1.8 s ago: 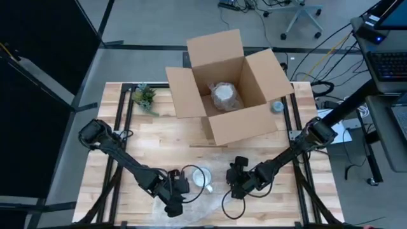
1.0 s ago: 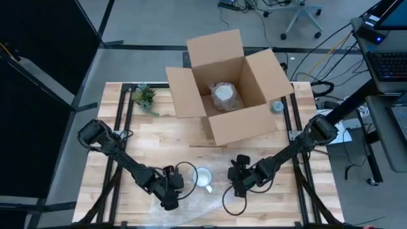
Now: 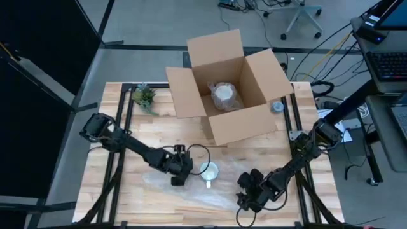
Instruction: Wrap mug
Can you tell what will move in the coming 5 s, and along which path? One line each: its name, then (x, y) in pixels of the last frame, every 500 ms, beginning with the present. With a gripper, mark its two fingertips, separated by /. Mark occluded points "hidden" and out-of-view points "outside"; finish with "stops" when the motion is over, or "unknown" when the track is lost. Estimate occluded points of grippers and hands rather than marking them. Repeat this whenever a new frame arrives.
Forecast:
left gripper: (188, 165)/(188, 162) (186, 166)/(186, 163) (185, 167)/(185, 164) (190, 170)/(189, 160) (189, 172)/(190, 162) (191, 171)/(192, 161) (192, 169)/(193, 160) (190, 168)/(192, 159) (191, 167)/(192, 159) (192, 168)/(193, 160) (190, 175)/(194, 163)
right gripper: (240, 188)/(242, 185) (240, 186)/(241, 183) (239, 184)/(240, 181) (229, 176)/(233, 162) (225, 169)/(228, 157) (225, 169)/(228, 158) (225, 169)/(228, 160) (224, 168)/(227, 161) (224, 168)/(225, 162) stops

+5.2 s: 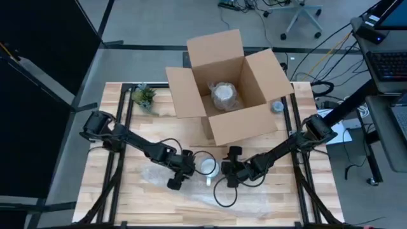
white mug: (210, 169) (210, 169) (210, 169) (210, 169) (210, 169) (210, 169) (210, 169) (212, 169) (213, 170) (220, 170) (227, 170)
bubble wrap sheet: (206, 184) (206, 184) (206, 184) (206, 184) (206, 184) (206, 184) (206, 184) (207, 183) (208, 183) (214, 183) (219, 185)
left gripper: (189, 178)/(195, 165) (180, 166)/(184, 154) (174, 160)/(176, 149) (172, 162)/(174, 154) (174, 167)/(172, 160) (168, 178)/(164, 170) (151, 197)/(148, 187) (144, 204)/(141, 191) (165, 193)/(158, 179) (179, 180)/(171, 169) (182, 185)/(176, 173)
right gripper: (222, 168)/(223, 164) (222, 168)/(223, 164) (222, 168)/(223, 164) (222, 167)/(223, 164) (222, 167)/(223, 163) (222, 167)/(223, 163) (222, 167)/(223, 163) (226, 167)/(226, 163) (235, 176)/(235, 172) (245, 181)/(245, 177) (244, 187)/(244, 176)

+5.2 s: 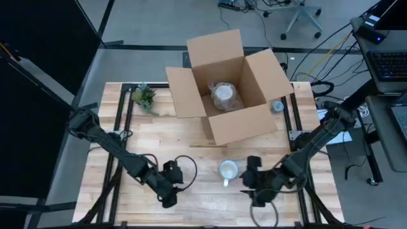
white mug: (228, 170) hidden hidden hidden hidden hidden hidden (216, 180) stops
left gripper: (183, 190)/(178, 176) (182, 186)/(179, 176) (185, 183)/(184, 174) (185, 182)/(184, 174) (185, 182)/(184, 174) (185, 182)/(183, 174) (183, 181)/(182, 173) (178, 180)/(177, 172) (170, 179)/(167, 171) (161, 177)/(158, 170) (171, 177)/(166, 168)
right gripper: (240, 191)/(240, 177) (226, 180)/(225, 167) (223, 176)/(223, 170) (213, 184)/(212, 178) (212, 186)/(211, 177) (212, 187)/(210, 176) (218, 188)/(216, 174) (226, 187)/(226, 172) (236, 181)/(239, 169) (247, 175)/(253, 165) (246, 177)/(253, 167)

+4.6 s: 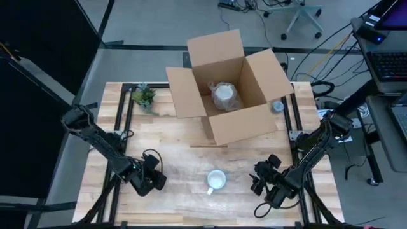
bubble wrap sheet: (220, 185) (220, 185) (220, 185) (220, 185) (220, 185) (220, 185) (220, 185) (221, 185) (228, 186) (234, 186) (237, 186)
left gripper: (160, 177)/(156, 169) (174, 177)/(169, 168) (178, 177)/(173, 168) (175, 171)/(174, 160) (164, 175)/(161, 167) (163, 178)/(159, 170) (158, 178)/(156, 174) (165, 180)/(163, 177) (189, 184)/(188, 182) (209, 176)/(209, 173) (223, 184)/(223, 181)
right gripper: (249, 174)/(256, 165) (246, 178)/(252, 168) (241, 180)/(246, 170) (240, 181)/(244, 170) (240, 182)/(244, 171) (240, 183)/(244, 172) (239, 183)/(242, 172) (238, 185)/(241, 174) (236, 185)/(238, 174) (235, 186)/(236, 175) (237, 191)/(238, 179)

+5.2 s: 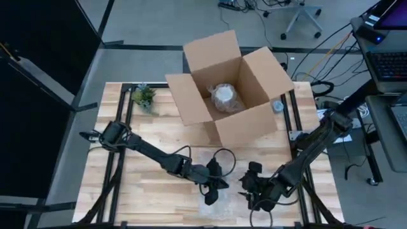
left gripper: (229, 187)/(228, 184) (225, 187)/(225, 183) (222, 187)/(222, 181) (219, 188)/(220, 181) (219, 190)/(220, 182) (220, 189)/(221, 182) (217, 188)/(218, 181) (203, 179)/(204, 171) (204, 168)/(205, 159) (213, 171)/(212, 162) (216, 176)/(214, 167)
right gripper: (238, 193)/(238, 180) (234, 193)/(233, 180) (230, 192)/(227, 180) (227, 192)/(223, 179) (228, 192)/(225, 179) (227, 191)/(225, 179) (220, 190)/(218, 180) (221, 190)/(220, 180) (221, 190)/(220, 181) (220, 189)/(219, 180) (218, 187)/(218, 178)

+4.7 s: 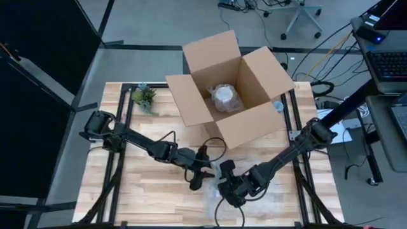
right gripper: (219, 189)/(219, 179) (218, 186)/(218, 177) (217, 183)/(217, 175) (216, 180)/(216, 171) (215, 182)/(214, 171) (214, 185)/(213, 177) (214, 185)/(213, 177) (218, 182)/(217, 174) (217, 182)/(216, 175) (214, 185)/(214, 178) (213, 185)/(213, 178)

